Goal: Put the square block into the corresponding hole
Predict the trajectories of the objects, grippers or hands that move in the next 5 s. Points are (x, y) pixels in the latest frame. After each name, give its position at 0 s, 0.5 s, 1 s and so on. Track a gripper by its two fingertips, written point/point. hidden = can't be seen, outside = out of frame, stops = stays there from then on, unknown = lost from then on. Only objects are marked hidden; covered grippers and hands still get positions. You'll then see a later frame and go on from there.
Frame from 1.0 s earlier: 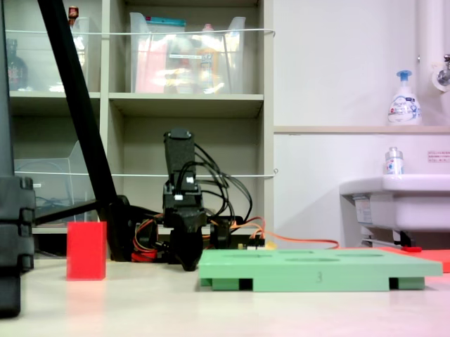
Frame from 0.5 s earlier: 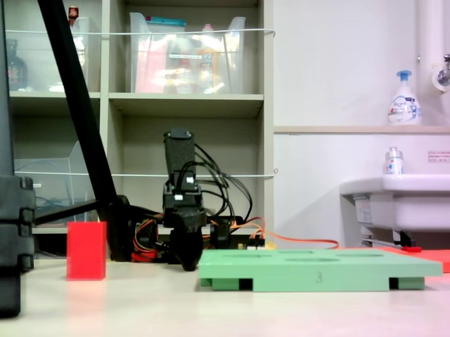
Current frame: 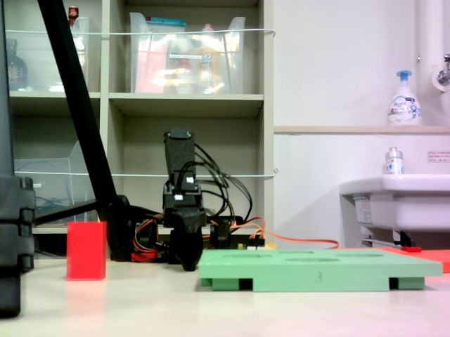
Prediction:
red square block: (86, 251) (86, 251) (86, 251) (86, 251) (89, 251) (95, 250) (110, 237) (153, 201) (242, 208) (287, 219) (293, 227)
black robot gripper: (189, 269)/(189, 267) (133, 214)/(167, 234) (105, 167)/(155, 181) (58, 195)/(135, 220) (40, 231)/(125, 252) (57, 246)/(119, 257) (90, 236)/(133, 240) (134, 200)/(176, 203) (222, 209)/(263, 209) (267, 219)/(307, 219) (274, 227)/(314, 228)

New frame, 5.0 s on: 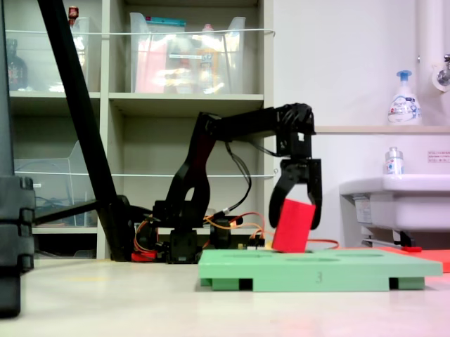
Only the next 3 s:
red square block: (293, 227) (299, 236) (297, 244) (295, 247) stops
black robot gripper: (274, 227)/(314, 228) (280, 236)/(319, 238) (271, 232)/(321, 244) (268, 180)/(300, 191) (260, 125)/(261, 134) (188, 170)/(204, 201) (175, 237)/(184, 252)

